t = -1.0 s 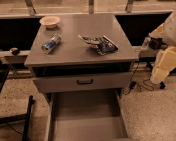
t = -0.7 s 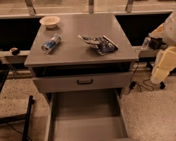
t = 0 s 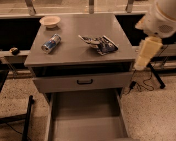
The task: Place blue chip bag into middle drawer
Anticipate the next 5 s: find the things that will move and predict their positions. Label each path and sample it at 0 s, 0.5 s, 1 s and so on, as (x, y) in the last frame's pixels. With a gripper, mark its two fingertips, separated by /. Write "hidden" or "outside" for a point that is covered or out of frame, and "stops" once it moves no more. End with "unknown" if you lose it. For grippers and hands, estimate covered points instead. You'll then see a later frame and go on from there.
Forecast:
blue chip bag: (101, 45) (101, 45) (101, 45) (101, 45) (101, 45) (100, 46) (99, 47) (100, 50) (103, 57) (101, 78) (93, 122)
robot gripper with yellow fingers: (138, 68)/(136, 27) (126, 61)/(127, 21) (113, 63)/(119, 27) (96, 60)/(103, 29) (84, 56)/(89, 34) (88, 50)/(92, 35) (92, 45)/(95, 36) (96, 46)/(98, 42) (101, 60)/(101, 57) (97, 83)/(99, 79) (94, 110)/(97, 105)

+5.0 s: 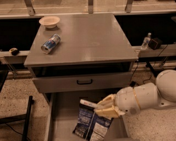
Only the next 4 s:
blue chip bag: (93, 122) (94, 121) (98, 115) (98, 114) (97, 114) (97, 115) (96, 115) (92, 121) (87, 128)
robot gripper with yellow fingers: (94, 110)/(97, 105) (94, 111)/(96, 105) (97, 111)/(98, 107) (97, 110)/(99, 107) (96, 110)/(97, 107) (95, 111)/(97, 108) (95, 112)/(98, 108) (97, 119)/(101, 103) (106, 125)/(110, 97)

